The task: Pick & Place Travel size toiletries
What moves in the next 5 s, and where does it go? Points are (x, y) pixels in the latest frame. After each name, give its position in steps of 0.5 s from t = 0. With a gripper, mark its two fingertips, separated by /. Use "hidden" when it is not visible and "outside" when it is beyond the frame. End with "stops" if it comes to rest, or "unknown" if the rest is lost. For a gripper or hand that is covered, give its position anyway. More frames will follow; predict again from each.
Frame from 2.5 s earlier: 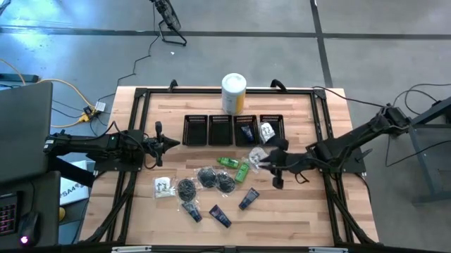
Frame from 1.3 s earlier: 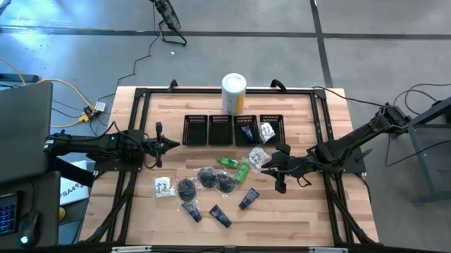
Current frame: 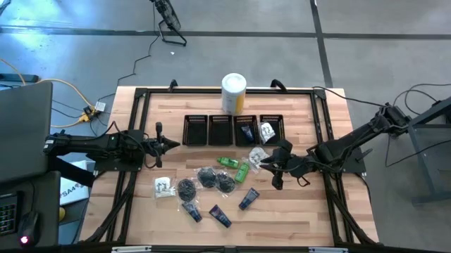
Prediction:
robot's right gripper: (260, 166)/(260, 162) (258, 166)/(258, 163) (258, 176)/(258, 175) (257, 176)/(257, 176) (257, 177)/(257, 177) (258, 176)/(259, 174) (259, 181)/(260, 172) (255, 185)/(255, 176) (259, 176)/(260, 167) (259, 173)/(260, 165) (258, 171)/(258, 163)

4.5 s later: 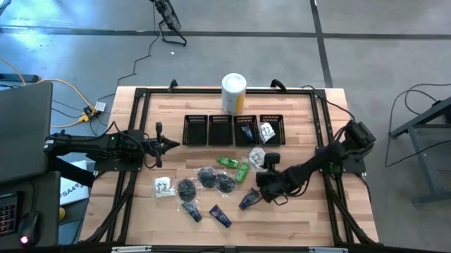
clear bag with white item: (257, 158) (256, 158) (256, 158) (255, 160) (254, 162) (255, 149) (261, 136) (268, 129) stops
robot's right gripper: (259, 173)/(260, 165) (258, 171)/(258, 163) (256, 168)/(256, 167) (255, 171)/(255, 171) (255, 167)/(255, 167) (259, 152)/(259, 152) (267, 133)/(267, 133) (276, 121)/(276, 121) (275, 124)/(275, 124) (273, 127)/(273, 127) (271, 130)/(275, 126)

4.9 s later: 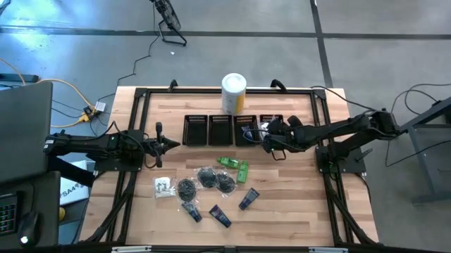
robot's right gripper: (271, 129)/(275, 126) (271, 131)/(274, 128) (271, 131)/(273, 128) (265, 136)/(267, 133) (263, 138)/(265, 135) (261, 139)/(263, 136) (258, 142)/(259, 139) (257, 147)/(258, 144) (256, 160)/(257, 157) (255, 167)/(255, 163) (254, 173)/(254, 169)

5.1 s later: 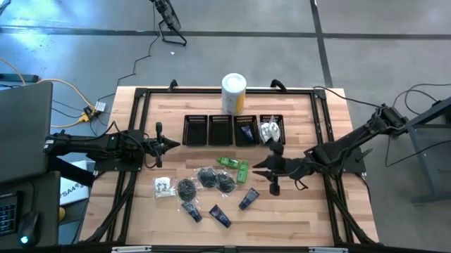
robot's right gripper: (252, 171)/(253, 167) (249, 168)/(249, 165) (245, 171)/(245, 168) (244, 172)/(243, 168) (244, 170)/(242, 167) (244, 168)/(242, 162) (248, 176)/(243, 168) (250, 181)/(245, 174) (246, 174)/(241, 166) (246, 175)/(241, 167) (249, 177)/(243, 166)

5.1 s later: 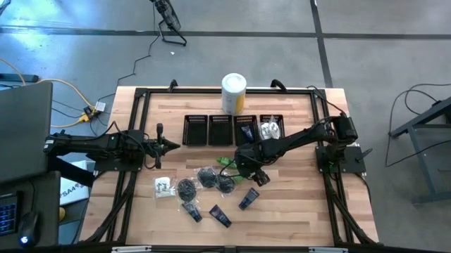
small green bottle: (242, 174) (242, 174) (242, 174) (241, 174) (241, 173) (240, 173) (236, 167) (229, 151) (224, 131) stops
robot's right gripper: (250, 177)/(244, 166) (251, 171)/(245, 162) (251, 171)/(246, 161) (251, 171)/(247, 163) (250, 169)/(247, 164) (250, 169)/(248, 165) (248, 167)/(246, 163) (240, 151)/(239, 147) (234, 129)/(234, 125) (236, 129)/(235, 125) (233, 130)/(231, 126)

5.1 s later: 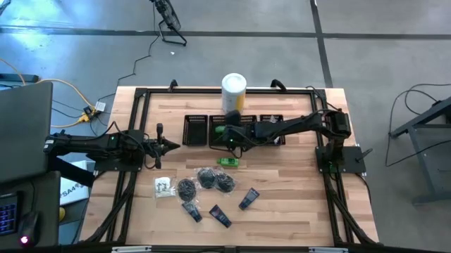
robot's left gripper: (180, 147)/(180, 147) (180, 147)/(180, 147) (180, 147)/(180, 147) (180, 147)/(180, 147) (180, 147)/(180, 147) (180, 147)/(180, 147) (181, 145)/(181, 145) (181, 145)/(181, 145) (188, 145)/(188, 145) (195, 153)/(195, 153) (204, 164)/(204, 164)
robot's right gripper: (233, 130)/(231, 125) (232, 128)/(231, 124) (229, 142)/(229, 142) (229, 150)/(229, 150) (239, 150)/(239, 150) (252, 152)/(252, 152) (259, 154)/(259, 154) (263, 154)/(263, 154) stops

